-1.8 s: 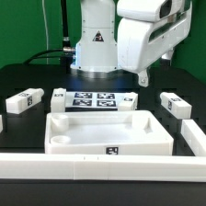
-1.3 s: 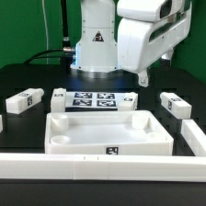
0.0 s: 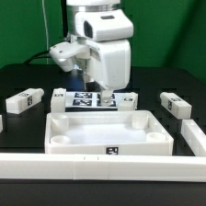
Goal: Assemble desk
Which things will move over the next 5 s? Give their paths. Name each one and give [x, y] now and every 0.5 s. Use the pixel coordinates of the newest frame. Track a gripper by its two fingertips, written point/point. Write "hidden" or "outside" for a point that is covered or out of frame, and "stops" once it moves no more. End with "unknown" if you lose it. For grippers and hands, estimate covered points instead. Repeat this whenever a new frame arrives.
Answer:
white square tabletop: [107, 135] [107, 135] [107, 135] [109, 135] [112, 136] [120, 141] [127, 143] [130, 142] stops
gripper: [103, 104]/[90, 92] [90, 120]/[82, 106] [89, 126]/[83, 114] [86, 121]/[85, 120] [85, 121]/[85, 120] [102, 123]/[102, 122] [107, 126]/[107, 124] [112, 125]/[111, 123] [112, 126]/[111, 117] [138, 103]/[141, 91] [149, 105]/[155, 92]

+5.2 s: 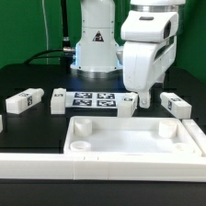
white table leg with markers: [175, 105] [175, 105] [175, 105] [175, 105] [175, 105] [175, 105] [175, 105] [175, 105] [174, 105] [174, 102] [174, 92]
gripper: [148, 105]/[155, 92] [158, 98]/[185, 92] [162, 96]/[194, 93] [171, 100]/[200, 97] [168, 96]/[196, 95] [165, 98]/[193, 98] [167, 102]/[194, 101] [167, 108]/[194, 107] [171, 110]/[190, 109] [175, 108]/[187, 107] [171, 89]/[184, 87]

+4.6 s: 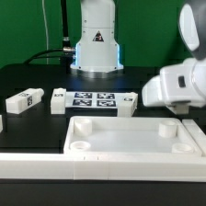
white table leg with markers: [173, 101] [174, 90] [175, 79] [176, 74] [180, 77] [189, 86] [192, 90] [191, 96] [194, 100] [193, 109] [193, 112]
gripper: [174, 104]/[186, 104] [172, 89]/[185, 88] [170, 83]/[184, 81] [173, 73]/[188, 70] [178, 63]/[194, 60] [184, 65]/[201, 63] [187, 66]/[204, 64] [190, 70]/outside [189, 75]/outside [189, 82]/outside [188, 89]/[204, 86]

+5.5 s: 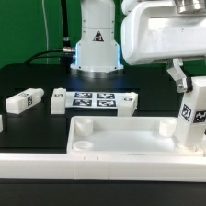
white table leg with markers: [193, 116] [193, 116] [193, 116] [193, 116] [193, 116] [193, 116] [193, 115] [191, 115] [191, 115] [190, 114] [188, 114]
gripper: [190, 90]/outside [180, 91]/outside [185, 81]/outside [184, 83]/outside [171, 90]/outside [179, 89]/outside [184, 96]/outside [189, 99]/outside [187, 98]/outside [181, 95]/[202, 97] [179, 92]/[195, 97]

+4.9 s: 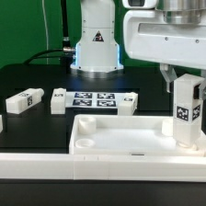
white table leg with markers: [188, 114] [189, 114] [182, 115] [182, 115] [182, 115] [182, 115] [184, 115] [186, 116] [191, 117] [193, 117] [189, 117]
gripper: [178, 93]/[196, 97] [182, 91]/[195, 97] [176, 90]/outside [166, 94]/outside [165, 94]/outside [165, 94]/outside [168, 97]/outside [170, 102]/outside [177, 101]/[204, 95] [181, 100]/[199, 97] [178, 98]/[198, 96]

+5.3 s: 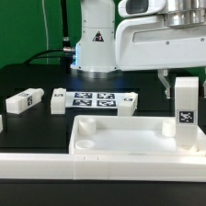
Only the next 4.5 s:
white table leg with markers: [186, 116] [186, 114] [189, 113] stops
gripper: [177, 97]/[198, 97] [184, 95]/[202, 97] [195, 95]/outside [187, 94]/outside [179, 96]/outside [172, 98]/outside [177, 99]/outside [181, 98]/[199, 96] [180, 98]/[200, 97] [184, 97]/[202, 99]

